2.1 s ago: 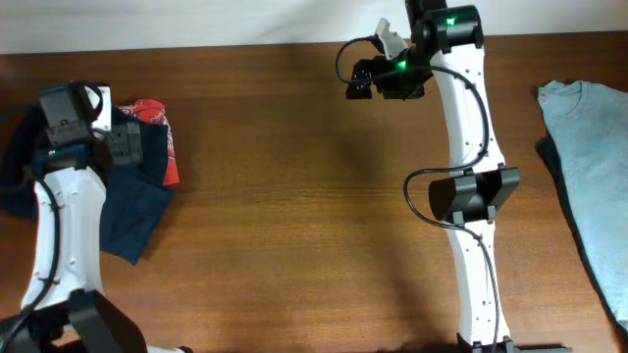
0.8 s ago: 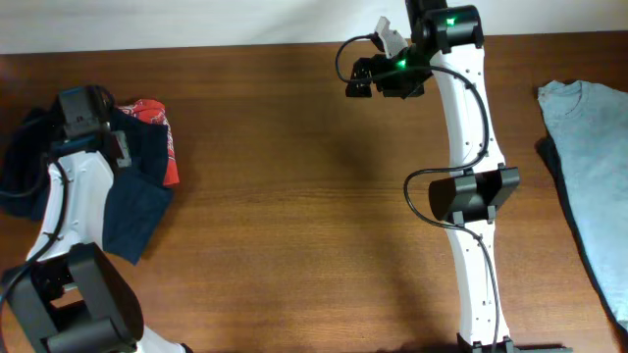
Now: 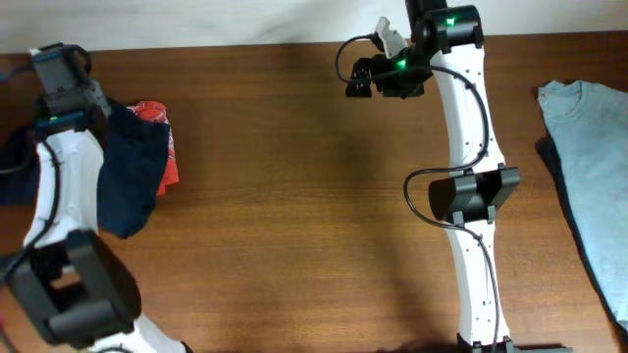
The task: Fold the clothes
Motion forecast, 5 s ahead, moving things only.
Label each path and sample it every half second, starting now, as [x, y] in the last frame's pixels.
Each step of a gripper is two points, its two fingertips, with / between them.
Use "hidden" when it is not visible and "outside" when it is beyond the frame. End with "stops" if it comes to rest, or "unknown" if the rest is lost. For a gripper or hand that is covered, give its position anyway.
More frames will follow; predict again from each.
robot's left gripper: [67, 99]/[67, 99] [64, 126]/[113, 112] [43, 97]/[102, 80] [80, 99]/[139, 87] [91, 118]/[148, 105] stops
robot's right gripper: [347, 93]/[383, 93] [347, 92]/[382, 91] [366, 79]/[407, 77] [400, 40]/[458, 28] [463, 58]/[539, 41] [466, 56]/[544, 41] [470, 55]/[548, 41] [517, 52]/[619, 24] [467, 170]/[539, 149] [431, 223]/[483, 207] [437, 215]/[489, 206]

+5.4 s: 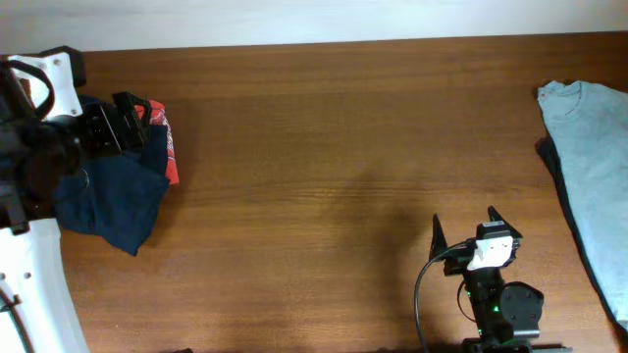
robot's left gripper: [92, 118]/[149, 105] [92, 118]/[149, 105] [91, 121]/[148, 107] [102, 99]/[166, 100] [165, 185]/[220, 195] [175, 218]/[226, 227] [168, 222]/[221, 228] stops

